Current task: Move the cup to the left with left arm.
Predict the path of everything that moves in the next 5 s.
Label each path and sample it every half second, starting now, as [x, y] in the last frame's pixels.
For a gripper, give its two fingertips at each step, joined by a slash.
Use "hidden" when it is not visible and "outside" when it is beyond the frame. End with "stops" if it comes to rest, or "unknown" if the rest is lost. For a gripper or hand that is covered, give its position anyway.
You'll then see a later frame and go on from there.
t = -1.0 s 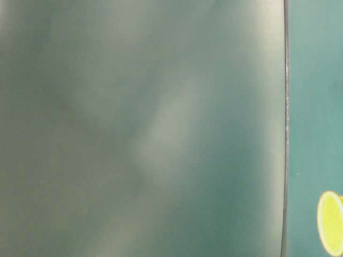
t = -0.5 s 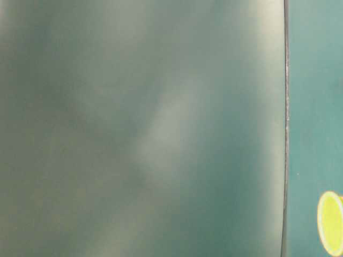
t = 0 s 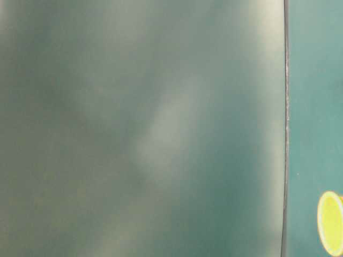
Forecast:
yellow cup: [332, 223] [332, 223] [332, 223] [332, 223] [332, 223] [333, 223] [333, 226] [333, 233] [332, 240] hidden hidden
black robot gripper: outside outside outside outside [337, 242]/[342, 255] [338, 225]/[342, 247] [338, 222]/[342, 247] [337, 229]/[342, 252] [337, 236]/[342, 256] outside outside

